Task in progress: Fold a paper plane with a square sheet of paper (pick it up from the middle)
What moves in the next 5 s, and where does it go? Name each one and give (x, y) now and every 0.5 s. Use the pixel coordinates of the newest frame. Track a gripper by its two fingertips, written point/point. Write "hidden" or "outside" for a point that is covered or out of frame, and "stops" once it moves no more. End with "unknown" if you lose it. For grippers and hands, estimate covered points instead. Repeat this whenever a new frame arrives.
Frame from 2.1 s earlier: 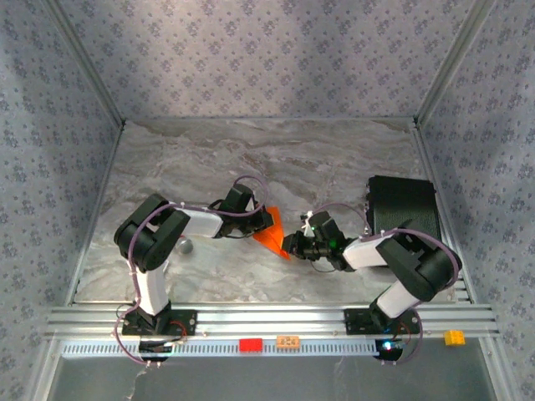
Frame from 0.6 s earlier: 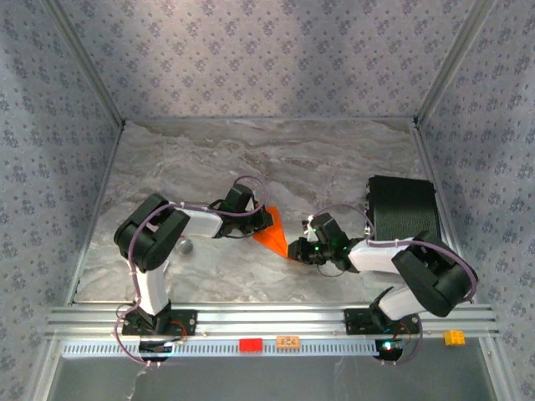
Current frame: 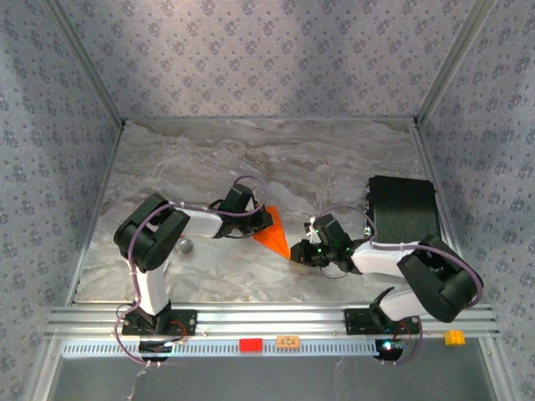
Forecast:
robot's right gripper: (290, 256)/(292, 256) (282, 242)/(283, 242) (275, 247)/(276, 247) (279, 250)/(280, 250) (283, 254)/(284, 254) (290, 260)/(290, 261) (279, 239)/(279, 239) (270, 236)/(271, 236) (277, 242)/(277, 243) stops

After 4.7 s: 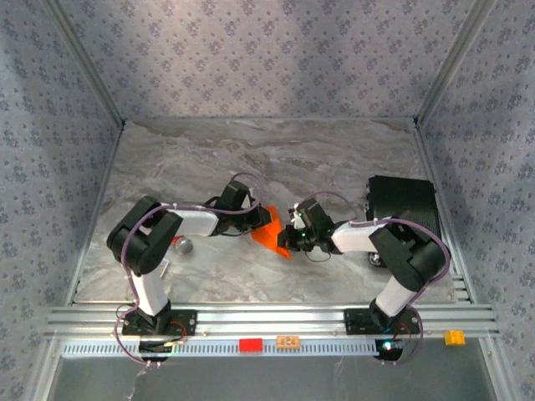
robot's left gripper: (270, 222)/(271, 221) (277, 229)/(277, 229) (273, 230)/(273, 230) (267, 220)/(267, 220) (257, 210)/(257, 210) (251, 202)/(252, 202) (275, 220)/(276, 219) (273, 225)/(273, 225) stops

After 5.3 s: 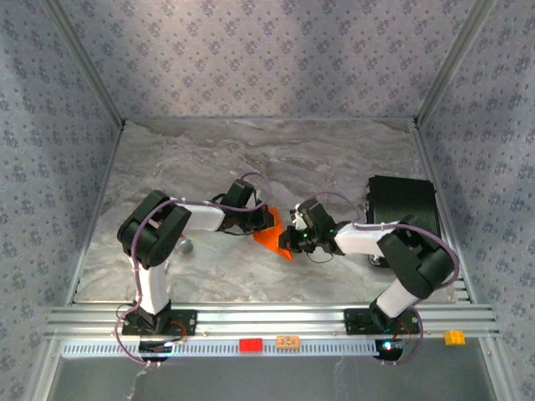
robot's left gripper: (274, 225)/(274, 225) (275, 225)/(275, 225) (275, 225)/(275, 225) (275, 225)/(275, 225) (275, 225)/(275, 225) (275, 225)/(275, 225) (275, 225)/(275, 225) (280, 221)/(280, 221) (283, 239)/(283, 239) (283, 238)/(283, 238) (280, 234)/(280, 234)
robot's right gripper: (278, 244)/(279, 244) (287, 255)/(287, 255) (292, 254)/(292, 254) (286, 256)/(287, 256) (294, 262)/(294, 262) (283, 245)/(283, 245) stops

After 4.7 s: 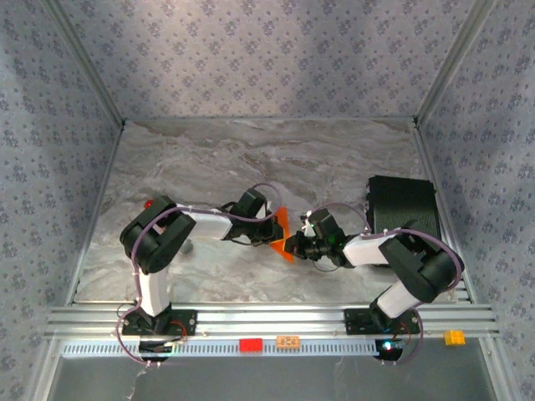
robot's left gripper: (283, 237)/(283, 237) (276, 229)/(276, 229) (274, 227)/(274, 227) (275, 225)/(275, 225) (281, 226)/(281, 226) (271, 215)/(271, 215) (263, 208)/(263, 208) (262, 199)/(262, 199) (283, 219)/(284, 219) (281, 226)/(281, 226) (281, 226)/(281, 226)
robot's right gripper: (284, 248)/(285, 248) (286, 248)/(286, 248) (284, 246)/(285, 246) (284, 245)/(285, 245) (285, 245)/(285, 245) (285, 245)/(285, 245) (286, 244)/(287, 245) (287, 245)/(288, 245) (287, 245)/(288, 245) (290, 242)/(290, 242) (296, 251)/(301, 254)

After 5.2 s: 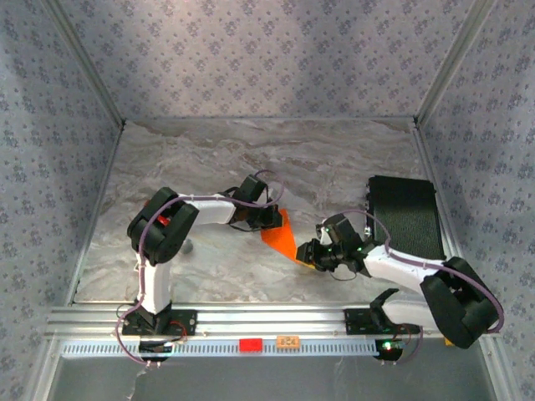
orange folded paper: (278, 233) (278, 233) (278, 233) (278, 233) (278, 233) (277, 233) (277, 233) (279, 229) (288, 217) (293, 213) (285, 224)
robot's left gripper: (281, 226)/(281, 226) (281, 226)/(281, 226) (280, 226)/(280, 226) (280, 226)/(280, 226) (280, 226)/(280, 226) (280, 226)/(280, 226) (280, 226)/(280, 226) (278, 220)/(283, 219) (257, 203)/(267, 200) (226, 200)/(238, 196) (206, 204)/(218, 198)
robot's right gripper: (296, 257)/(302, 261) (296, 259)/(302, 262) (296, 259)/(302, 263) (295, 258)/(302, 263) (293, 259)/(300, 264) (291, 254)/(297, 259) (290, 249)/(294, 252) (292, 250)/(293, 250) (300, 232)/(301, 232) (312, 233)/(313, 232) (285, 250)/(289, 247)

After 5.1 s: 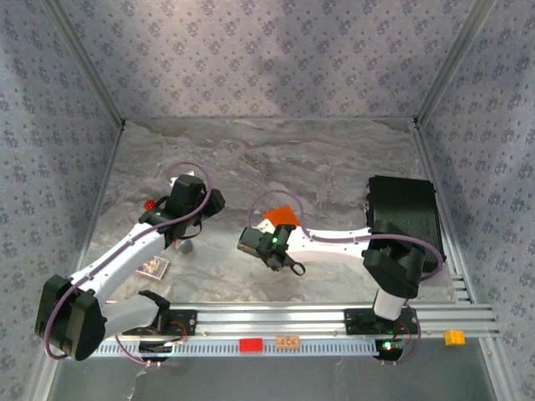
robot's left gripper: (206, 205)/(219, 198) (215, 210)/(226, 205) (225, 213)/(232, 208) (233, 215)/(238, 212) (261, 216)/(263, 215) (277, 222)/(278, 222) (276, 227)/(277, 227) stops
robot's right gripper: (280, 253)/(286, 248) (283, 241)/(286, 241) (280, 246)/(282, 247) (275, 243)/(277, 244) (287, 232)/(289, 234) (297, 238)/(300, 241) (297, 236)/(303, 241) (296, 232)/(302, 238) (293, 228)/(299, 234) (292, 226)/(297, 230) (289, 223)/(295, 227)

